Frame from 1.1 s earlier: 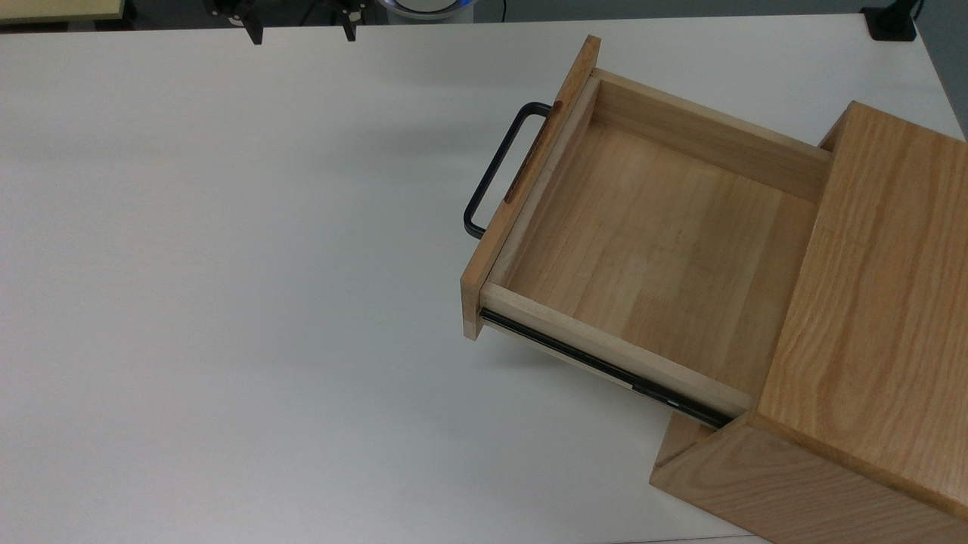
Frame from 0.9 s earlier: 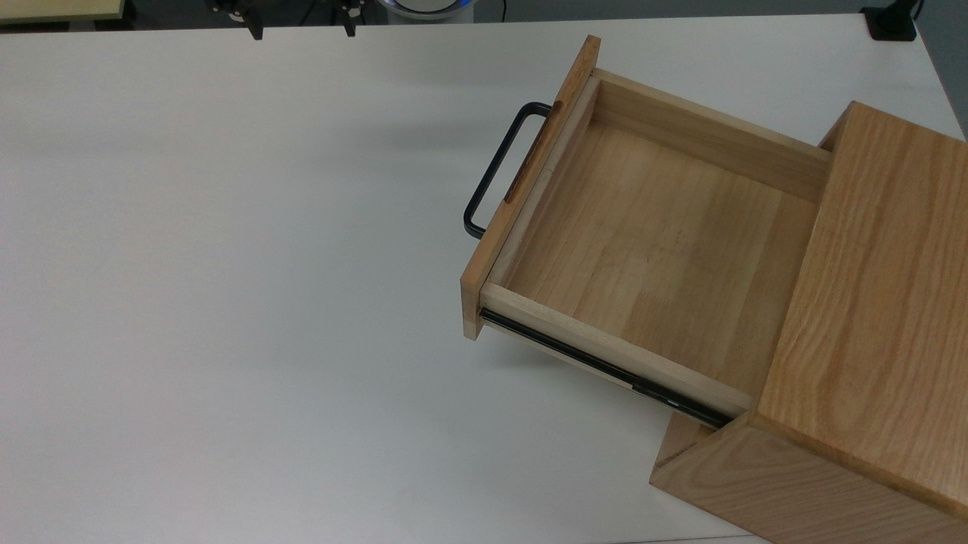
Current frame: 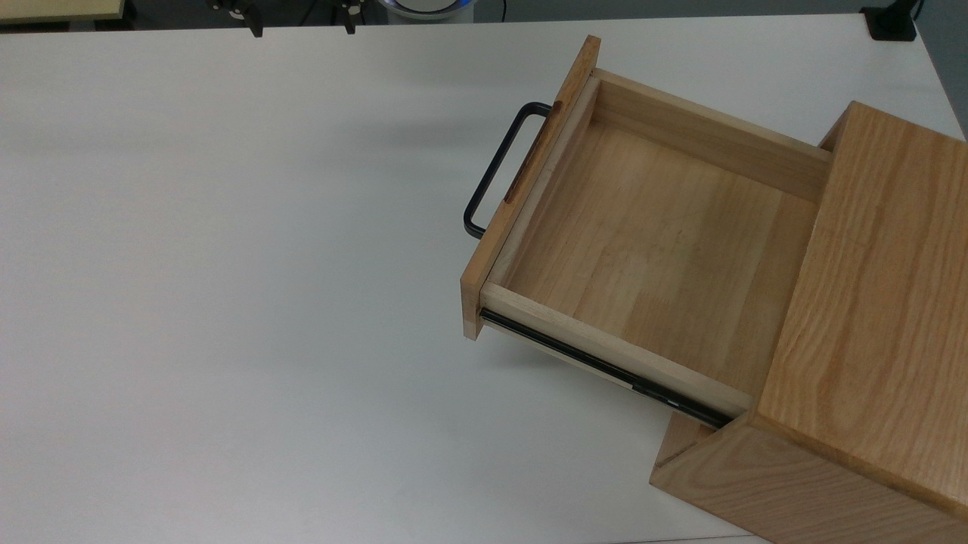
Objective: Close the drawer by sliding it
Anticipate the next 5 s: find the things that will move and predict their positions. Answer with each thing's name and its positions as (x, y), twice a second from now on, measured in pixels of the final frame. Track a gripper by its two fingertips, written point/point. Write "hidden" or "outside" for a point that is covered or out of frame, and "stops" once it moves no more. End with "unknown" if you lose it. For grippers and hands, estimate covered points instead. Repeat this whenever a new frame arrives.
wooden drawer with black handle: (650, 248) (650, 248) (650, 248) (650, 248) (650, 248) (650, 248) (703, 269) (819, 315) (886, 342) (905, 350) (907, 352)
black two-finger gripper: (257, 36)/(351, 33) (260, 39)/(352, 34) (266, 52)/(359, 35) (314, 80)/(362, 52) (382, 107)/(400, 65) (434, 166)/(449, 122) (525, 192)/(540, 158) (631, 233)/(641, 208) (699, 262)/(705, 245) (724, 273)/(730, 256) (688, 254)/(695, 239)

